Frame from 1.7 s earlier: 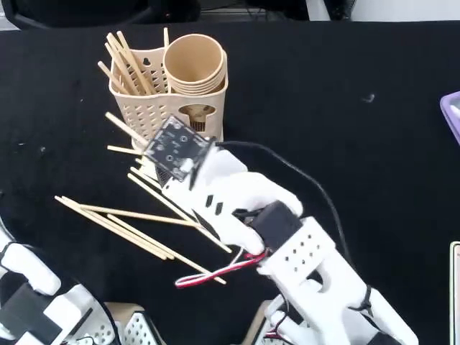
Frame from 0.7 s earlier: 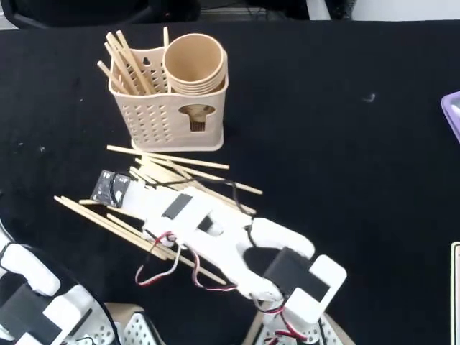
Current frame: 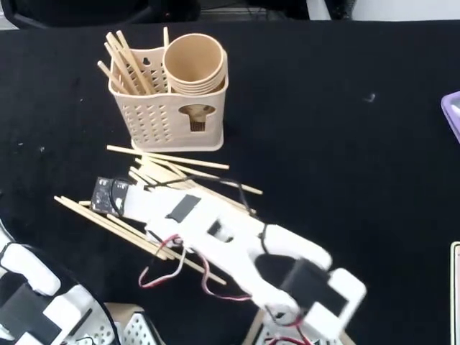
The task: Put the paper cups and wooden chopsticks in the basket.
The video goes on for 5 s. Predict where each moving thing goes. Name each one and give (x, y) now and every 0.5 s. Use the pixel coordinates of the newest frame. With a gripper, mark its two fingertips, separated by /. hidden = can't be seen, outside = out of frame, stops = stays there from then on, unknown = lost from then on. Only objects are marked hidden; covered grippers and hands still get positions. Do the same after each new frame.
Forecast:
wooden chopstick: (172, 224) (169, 227) (160, 232) (157, 232) (156, 233) (153, 220) (149, 203) (130, 134) (122, 53) (120, 35) (124, 67)
wooden chopstick: (141, 206) (141, 205) (134, 219) (139, 217) (140, 216) (132, 202) (123, 185) (100, 109) (107, 33) (115, 23) (136, 58)
wooden chopstick: (111, 228) (111, 228) (109, 230) (109, 230) (109, 230) (107, 233) (105, 236) stops
right gripper: (164, 226)/(171, 217) (165, 224)/(173, 213) (158, 236)/(171, 218) (158, 239)/(166, 224) (154, 235)/(159, 225) (149, 221)/(154, 213) (144, 205)/(149, 197) (132, 141)/(141, 129) (119, 57)/(132, 45) (111, 35)/(124, 25) (116, 50)/(136, 35)

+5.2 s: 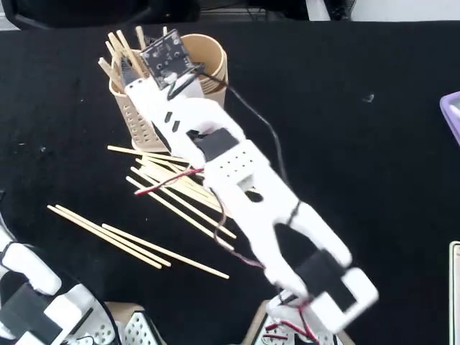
wooden chopstick: (104, 237) (104, 237) (104, 237) (105, 237) (108, 235) (106, 238) (105, 239) (87, 257) (76, 266) (78, 264) (80, 261)
wooden chopstick: (113, 235) (113, 235) (113, 235) (117, 234) (134, 225) (129, 239) (127, 244) (131, 240) (135, 225) (139, 203) (142, 182)
wooden chopstick: (165, 252) (165, 252) (165, 252) (163, 254) (161, 257) (161, 257) (161, 257) (163, 252) (167, 237) (172, 216) (176, 196)
right gripper: (122, 56)/(147, 37) (137, 138)/(158, 117) (146, 254)/(159, 233) (144, 257)/(154, 241) (156, 243)/(162, 234) (151, 257)/(161, 243) (147, 267)/(157, 249) (152, 254)/(157, 245) (157, 235)/(162, 228) (160, 215)/(166, 207) (164, 194)/(170, 187)

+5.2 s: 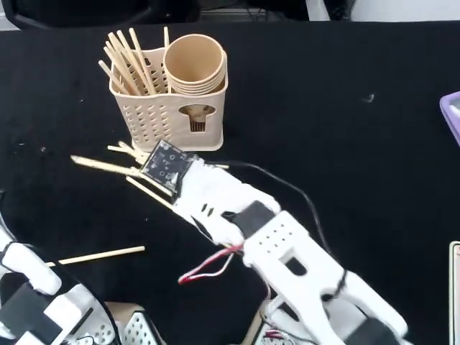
wooden chopstick: (80, 259) (80, 259) (80, 259) (80, 259) (80, 259) (80, 259) (81, 259) (82, 256) (87, 250) (111, 219) (131, 212)
wooden chopstick: (144, 174) (167, 214) (165, 224) (165, 228) stops
wooden chopstick: (178, 188) (200, 223) (199, 229) stops
wooden chopstick: (180, 213) (180, 213) (180, 213) (180, 220) stops
right gripper: (165, 185)/(171, 178) (190, 221)/(195, 213) (185, 230)/(197, 214) (177, 229)/(188, 211) (177, 229)/(188, 212) (162, 239)/(174, 221) (139, 254)/(150, 234) (125, 258)/(132, 240) (129, 252)/(132, 244) (154, 235)/(158, 227) (172, 232)/(176, 224)

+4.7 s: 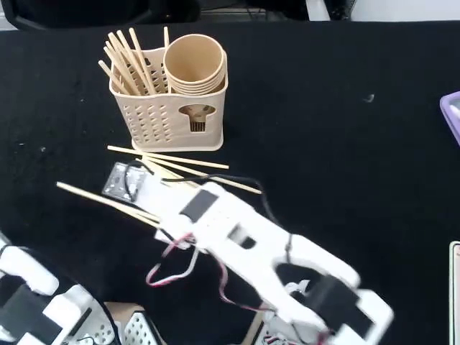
wooden chopstick: (121, 207) (138, 215) (147, 223) (148, 233) (147, 230) (147, 220) (146, 209) (139, 164) (127, 96) (115, 27) (119, 49)
wooden chopstick: (166, 230) (166, 230) (166, 230) (166, 230) (164, 226) (162, 218) (159, 211) (149, 167) (135, 99) (120, 32) (126, 49)
right gripper: (164, 228)/(168, 221) (177, 234)/(182, 227) (181, 239)/(189, 226) (174, 248)/(185, 229) (169, 246)/(180, 228) (169, 235)/(177, 221) (168, 224)/(174, 215) (156, 179)/(163, 172) (135, 111)/(145, 103) (115, 43)/(128, 34) (120, 66)/(133, 57)

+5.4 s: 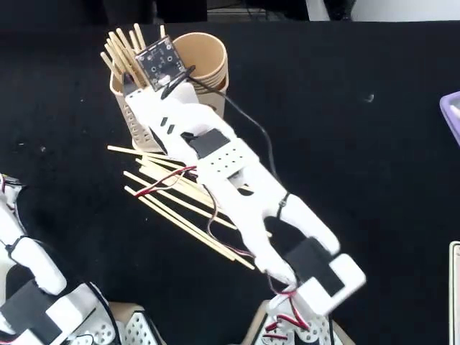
wooden chopstick: (198, 231) (198, 231) (198, 231) (198, 231) (198, 231) (201, 234) (152, 268) (124, 241) (106, 239) (106, 237) (100, 225)
wooden chopstick: (180, 224) (180, 224) (180, 224) (180, 224) (180, 224) (180, 225) (151, 252) (119, 228) (101, 224) (99, 224) (92, 213)
left gripper: outside outside outside (121, 210)/(139, 218) (129, 216)/(149, 206) (132, 216)/(144, 224) (137, 228)/(142, 228) (98, 215)/(103, 213) (78, 220)/(88, 211) (77, 224)/(84, 221) (71, 210)/(77, 207)
right gripper: (125, 72)/(147, 56) (166, 96)/(185, 82) (207, 132)/(225, 121) (249, 168)/(265, 160) stops

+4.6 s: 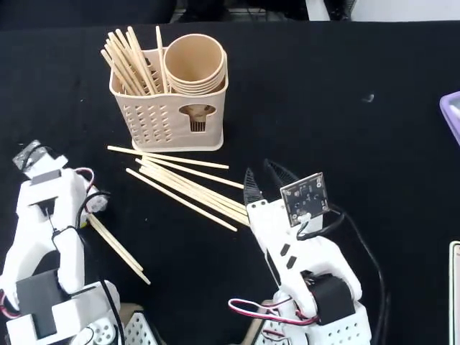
wooden chopstick: (107, 236) (98, 223) (89, 209) (60, 161) (57, 78) (109, 47) (112, 46) (115, 46) (118, 45) (129, 61) (140, 77)
wooden chopstick: (99, 224) (90, 210) (81, 196) (52, 147) (49, 63) (103, 34) (108, 34) (112, 34) (116, 33) (128, 48) (141, 64)
left gripper: (78, 225)/(84, 223) (69, 206)/(75, 203) (61, 187)/(67, 183) (26, 129)/(33, 125) (42, 66)/(55, 58) (83, 19)/(97, 11) (92, 26)/(107, 21) (102, 34)/(116, 30) (111, 42)/(126, 40) (104, 52)/(128, 51) (97, 62)/(131, 63)

